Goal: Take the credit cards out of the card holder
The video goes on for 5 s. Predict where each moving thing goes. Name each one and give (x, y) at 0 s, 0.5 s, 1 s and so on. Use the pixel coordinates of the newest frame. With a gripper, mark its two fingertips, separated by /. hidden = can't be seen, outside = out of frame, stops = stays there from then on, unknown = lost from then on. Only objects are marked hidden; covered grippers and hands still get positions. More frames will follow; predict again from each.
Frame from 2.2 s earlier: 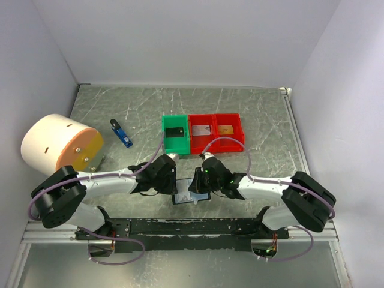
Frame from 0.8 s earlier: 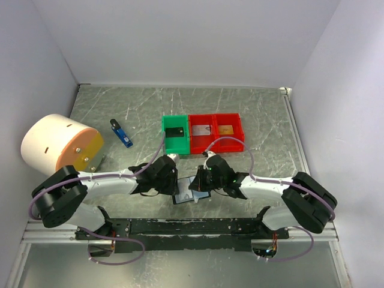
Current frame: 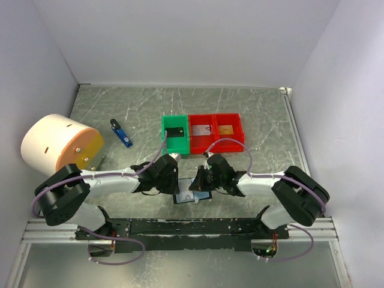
robot's left gripper: (177, 192)/(179, 192) (176, 191)/(178, 192) (170, 189)/(178, 190) (181, 187)/(188, 188) (185, 189)/(188, 189) (186, 189)/(188, 189) (186, 189)/(188, 189) (181, 190)/(186, 190) (182, 191)/(184, 191) (183, 191)/(185, 191) (186, 191)/(187, 191)
robot's right gripper: (189, 189)/(191, 189) (192, 187)/(193, 187) (194, 187)/(195, 187) stops

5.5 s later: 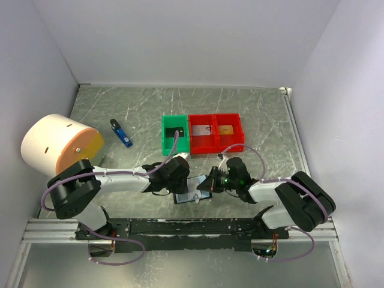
silver credit card: (193, 188) (193, 188) (193, 188) (195, 188) (196, 187) (197, 187) (199, 186) (204, 177) (210, 164) (225, 137) (225, 124)
robot's left gripper: (186, 191)/(187, 191) (186, 191)/(187, 191) (186, 191)/(187, 191) (183, 190)/(190, 191) (190, 191)/(195, 192) (190, 192)/(192, 193) (189, 192)/(192, 192) (177, 182)/(190, 185) (150, 165)/(169, 164) (138, 154)/(158, 156) (126, 146)/(145, 147)
robot's right gripper: (197, 188)/(198, 188) (194, 188)/(196, 189) (194, 187)/(194, 187) (197, 186)/(198, 187) (198, 186)/(199, 187) (197, 187)/(199, 188) (197, 187)/(198, 187) (206, 174)/(206, 174) (210, 166)/(211, 166) (223, 141)/(224, 141) (227, 124)/(228, 123)

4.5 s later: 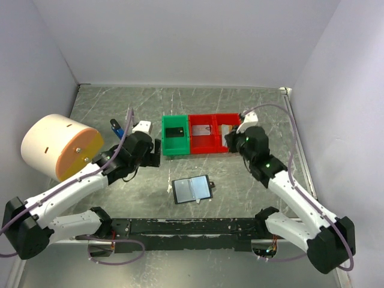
silver credit card: (226, 135) (225, 123) (204, 129) (200, 129) (199, 129) (200, 129) hidden hidden hidden hidden (201, 129)
robot's left gripper: (137, 154)/(158, 156) (126, 146)/(145, 146) (122, 144)/(142, 144) (120, 143)/(141, 144) stops
robot's right gripper: (225, 136)/(226, 136) (225, 124)/(226, 123) (213, 130)/(213, 129) (205, 128)/(205, 127) (201, 128)/(201, 127) (201, 125)/(201, 124) (200, 126)/(200, 125) (200, 128)/(201, 126) (201, 131)/(201, 126) (200, 129)/(202, 122) (197, 126)/(201, 122)

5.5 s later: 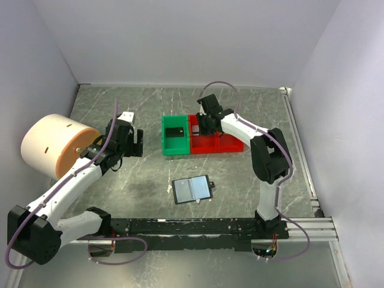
robot's left gripper: (121, 146)/(140, 147) (121, 146)/(140, 147) (121, 146)/(140, 148) (121, 146)/(140, 148) (121, 146)/(141, 148) (116, 145)/(137, 145) (109, 144)/(130, 141) stops
robot's right gripper: (200, 135)/(202, 134) (197, 139)/(200, 138) (197, 135)/(200, 135) (195, 134)/(200, 134) (195, 126)/(216, 127) (199, 141)/(215, 146) (190, 156)/(209, 156) (176, 179)/(192, 176) (177, 186)/(190, 184) stops

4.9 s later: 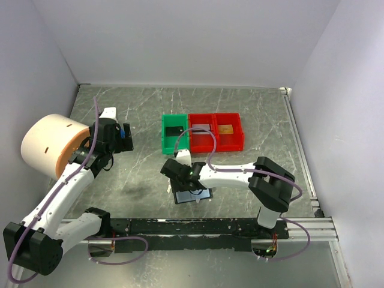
robot's left gripper: (108, 143)/(129, 141) (108, 143)/(129, 141) (109, 143)/(129, 141) (109, 143)/(129, 141) (109, 143)/(130, 141) (110, 143)/(130, 141) (110, 143)/(130, 142) (110, 143)/(130, 142) (119, 145)/(138, 144) (153, 164)/(165, 162) (164, 170)/(176, 170)
robot's right gripper: (176, 187)/(188, 184) (178, 185)/(186, 184) (178, 185)/(188, 184) (177, 183)/(192, 180) (177, 187)/(191, 184) (175, 186)/(189, 182) (176, 188)/(189, 185) (178, 187)/(187, 185) (181, 185)/(185, 185) (184, 183)/(186, 183) (191, 182)/(193, 182)

